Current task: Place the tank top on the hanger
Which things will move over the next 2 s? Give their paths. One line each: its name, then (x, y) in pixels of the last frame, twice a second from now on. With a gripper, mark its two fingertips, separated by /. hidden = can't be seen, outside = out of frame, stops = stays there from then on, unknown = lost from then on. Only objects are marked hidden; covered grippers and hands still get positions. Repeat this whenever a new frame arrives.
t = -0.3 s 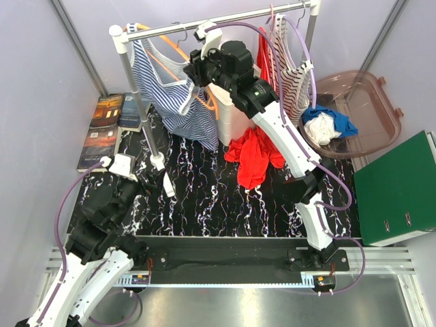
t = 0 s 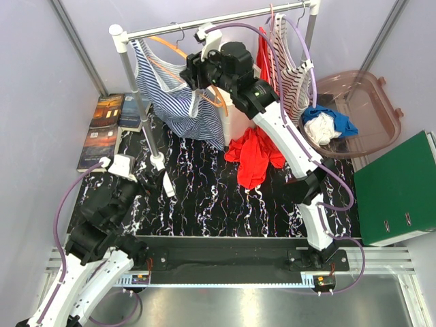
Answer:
robot's right gripper: (181, 74)/(192, 67) (180, 78)/(201, 64) (191, 77)/(213, 63) (214, 103)/(237, 87) (243, 135)/(266, 122)

